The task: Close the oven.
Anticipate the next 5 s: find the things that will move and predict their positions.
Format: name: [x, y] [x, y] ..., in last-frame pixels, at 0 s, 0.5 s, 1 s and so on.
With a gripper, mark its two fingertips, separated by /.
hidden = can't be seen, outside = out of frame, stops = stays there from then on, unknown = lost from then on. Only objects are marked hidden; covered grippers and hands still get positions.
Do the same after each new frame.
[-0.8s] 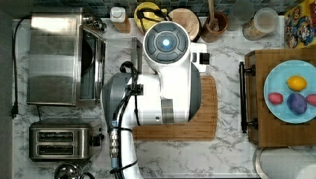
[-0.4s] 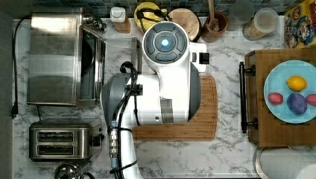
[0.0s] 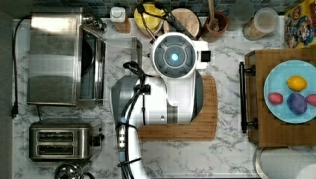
gripper: [172, 56]/[169, 53] [164, 71]/[160, 69] [166, 76]/[163, 75] [160, 72]/[157, 71] [162, 73]/[159, 73] [157, 76]/[154, 75] [158, 76]/[156, 75] [145, 76]/[142, 76] stops

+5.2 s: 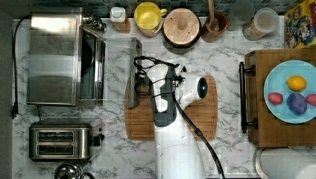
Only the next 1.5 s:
glass oven door with metal handle: [122, 72] [121, 72] [119, 71] [116, 70]
gripper: [144, 74]/[141, 74] [142, 74]/[139, 73] [137, 72]/[134, 71] [128, 69]/[124, 68]

